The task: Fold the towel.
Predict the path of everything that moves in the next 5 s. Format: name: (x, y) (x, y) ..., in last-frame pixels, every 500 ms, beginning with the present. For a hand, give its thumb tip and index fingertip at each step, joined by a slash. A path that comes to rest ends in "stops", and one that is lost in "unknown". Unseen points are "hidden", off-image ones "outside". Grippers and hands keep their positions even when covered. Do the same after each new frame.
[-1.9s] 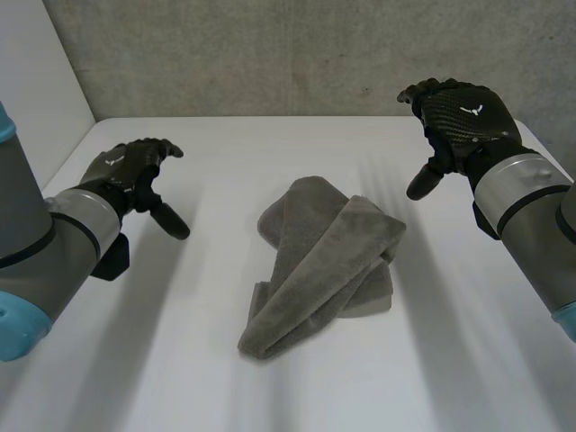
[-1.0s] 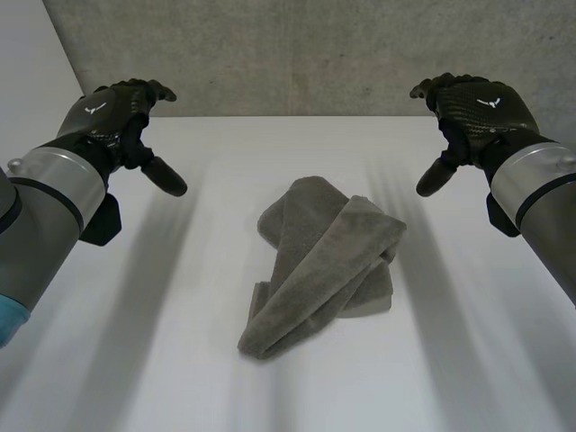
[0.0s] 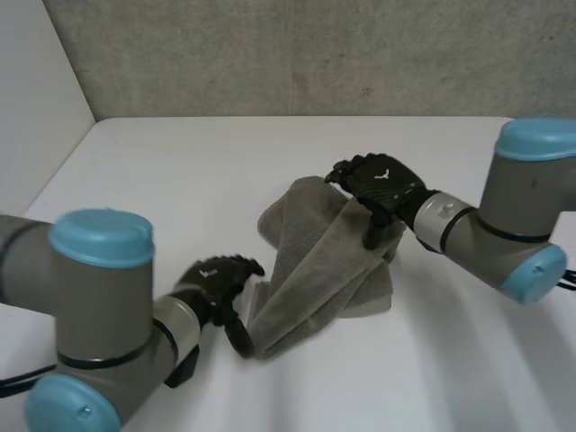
gray towel: (321, 261) (325, 258) (351, 254) (347, 263) (352, 261) (357, 258) (362, 262) (366, 264) (342, 162) (310, 185) (326, 248)
left robot hand: (248, 352)/(262, 272) (241, 306)/(251, 271) (255, 325)/(264, 243) (260, 346)/(277, 264) (265, 348)/(281, 264) (269, 349)/(285, 264) (275, 347)/(289, 300) (280, 344)/(291, 317) (221, 165)/(224, 146) (196, 215)/(204, 195) (204, 298)/(214, 269)
right robot hand: (369, 244)/(328, 179) (370, 215)/(349, 185) (409, 201)/(392, 179) (418, 241)/(395, 219) (415, 241)/(392, 218) (412, 241)/(389, 217) (409, 252)/(387, 225) (424, 261)/(406, 236) (423, 59)/(414, 33) (411, 185)/(393, 158) (430, 286)/(398, 251)

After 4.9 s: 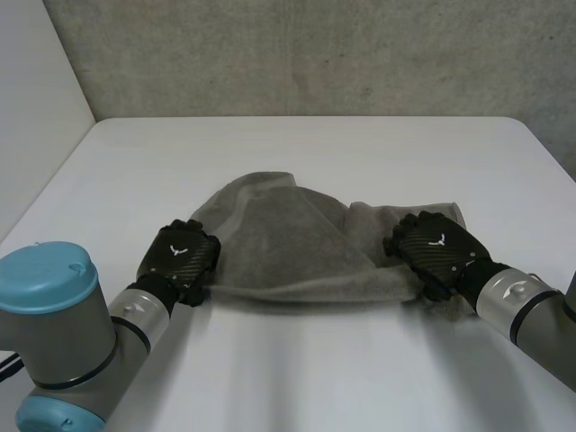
gray towel: (324, 247) (334, 252) (340, 256) (345, 260) (349, 262) (354, 264) (356, 226) (328, 106) (303, 223) stops
left robot hand: (203, 294)/(212, 271) (206, 313)/(222, 261) (207, 312)/(223, 254) (208, 308)/(224, 254) (210, 301)/(222, 262) (210, 291)/(218, 266) (190, 222)/(197, 204) (159, 58)/(166, 48) (170, 265)/(178, 244) (150, 276)/(161, 248) (133, 267)/(145, 242)
right robot hand: (423, 284)/(391, 251) (460, 291)/(428, 252) (460, 299)/(436, 257) (464, 302)/(445, 262) (476, 296)/(456, 268) (489, 288)/(469, 270) (502, 274)/(482, 257) outside (456, 259)/(439, 243) (471, 258)/(456, 244) (493, 257)/(479, 243)

